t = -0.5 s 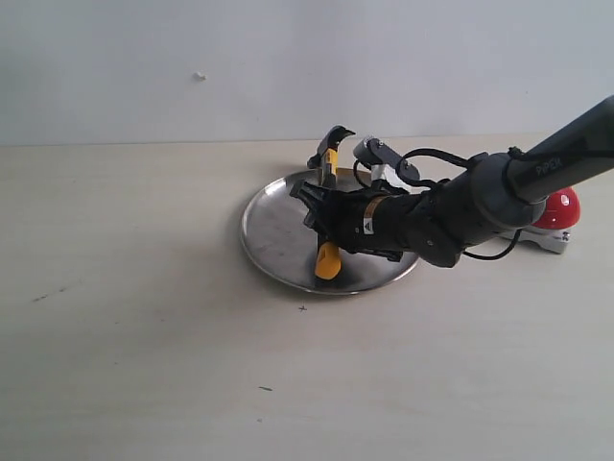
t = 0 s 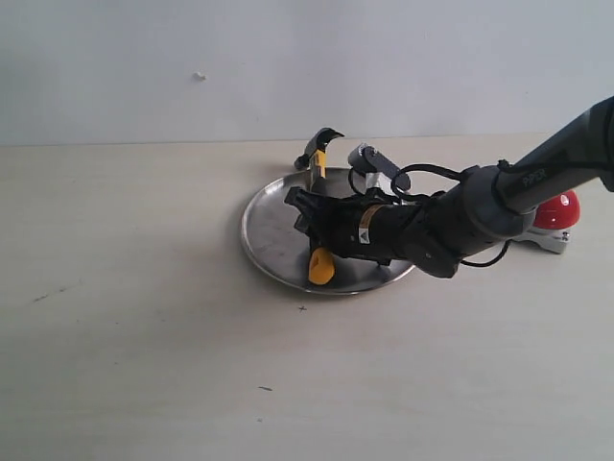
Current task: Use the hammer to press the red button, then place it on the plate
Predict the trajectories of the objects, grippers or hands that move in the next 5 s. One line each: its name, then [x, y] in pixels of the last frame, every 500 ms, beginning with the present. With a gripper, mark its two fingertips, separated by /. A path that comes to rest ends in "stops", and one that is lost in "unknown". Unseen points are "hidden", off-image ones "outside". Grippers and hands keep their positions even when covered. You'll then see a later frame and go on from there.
robot's right gripper: [296, 224]/[310, 234] [293, 222]/[309, 233] [303, 206]/[335, 228] [351, 214]/[351, 214] [400, 302]/[400, 302] [432, 276]/[432, 276] outside outside outside outside outside

